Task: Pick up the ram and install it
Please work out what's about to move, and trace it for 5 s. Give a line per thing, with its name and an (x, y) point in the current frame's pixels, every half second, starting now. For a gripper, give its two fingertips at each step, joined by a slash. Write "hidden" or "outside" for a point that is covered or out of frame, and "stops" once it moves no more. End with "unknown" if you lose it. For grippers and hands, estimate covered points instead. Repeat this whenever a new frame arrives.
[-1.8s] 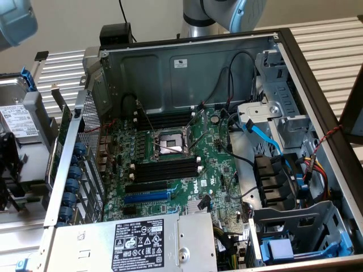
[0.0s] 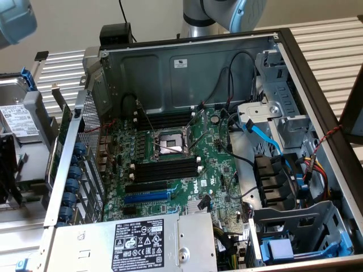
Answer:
green RAM stick: (8, 204) (6, 200) (3, 196) (1, 191) (1, 184) (1, 177) (0, 170) (0, 163) (0, 157) (0, 150) (0, 146)
black robot gripper: (19, 203)/(20, 201) (16, 199)/(18, 197) (13, 195)/(15, 192) (11, 192)/(12, 189) outside outside outside outside outside outside outside

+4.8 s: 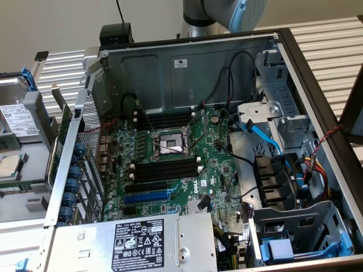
green RAM stick: (0, 146) (0, 146) (0, 145) (0, 139) (0, 131) (0, 120) (2, 111) (6, 104) (10, 96) (21, 91) (34, 88)
black robot gripper: outside outside outside outside outside (0, 116)/(0, 113) (5, 110)/(5, 107) (11, 103)/(12, 100) (18, 96)/(20, 93) (29, 91)/(31, 88) (43, 88)/(44, 85)

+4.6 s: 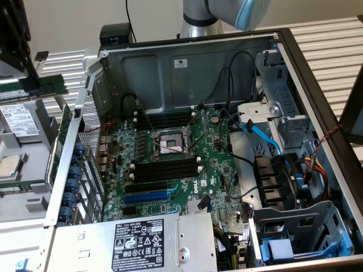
green RAM stick: (23, 90) (36, 88) (50, 85) (64, 84) (79, 82) (93, 81) (108, 81) (119, 82) (129, 85) (137, 87) (141, 88)
black robot gripper: (32, 90)/(33, 87) (46, 88)/(47, 84) (60, 85)/(61, 82) (75, 84)/(76, 80) (90, 81)/(91, 78) (104, 81)/(105, 77) (119, 80)/(120, 77) (130, 82)/(130, 78) (140, 84)/(140, 81) (148, 86)/(149, 83) (151, 87)/(152, 84)

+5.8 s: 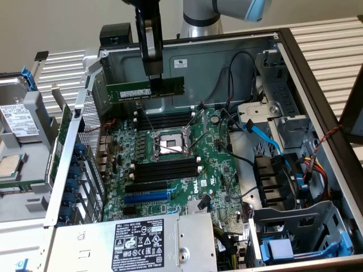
green RAM stick: (146, 90) (147, 89) (148, 90) (150, 91) (152, 92) (153, 93) (154, 95) (154, 96) (155, 99) (156, 103) (157, 108)
black robot gripper: (156, 89)/(157, 86) (157, 89)/(158, 85) (159, 89)/(160, 86) (161, 90)/(161, 87) (162, 91)/(163, 88) (164, 93)/(164, 89) (164, 94)/(164, 91) (164, 96)/(165, 92) (165, 98)/(165, 95) (166, 103)/(167, 99) (167, 108)/(167, 105)

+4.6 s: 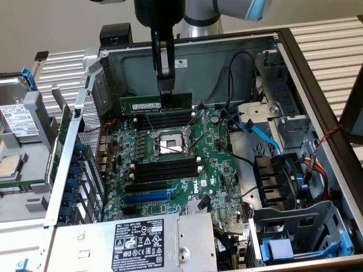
green RAM stick: (156, 104) (157, 109) (158, 114) (159, 117) (160, 120) (160, 123) (161, 127) (162, 132) (162, 138) (163, 143) (163, 146)
black robot gripper: (166, 104)/(167, 100) (167, 109)/(167, 106) (168, 114)/(168, 110) (169, 117)/(169, 114) (169, 120)/(170, 116) (170, 122)/(170, 119) (170, 127)/(171, 123) (170, 132)/(171, 129) (171, 138)/(172, 134) (172, 143)/(172, 139) (173, 146)/(173, 143)

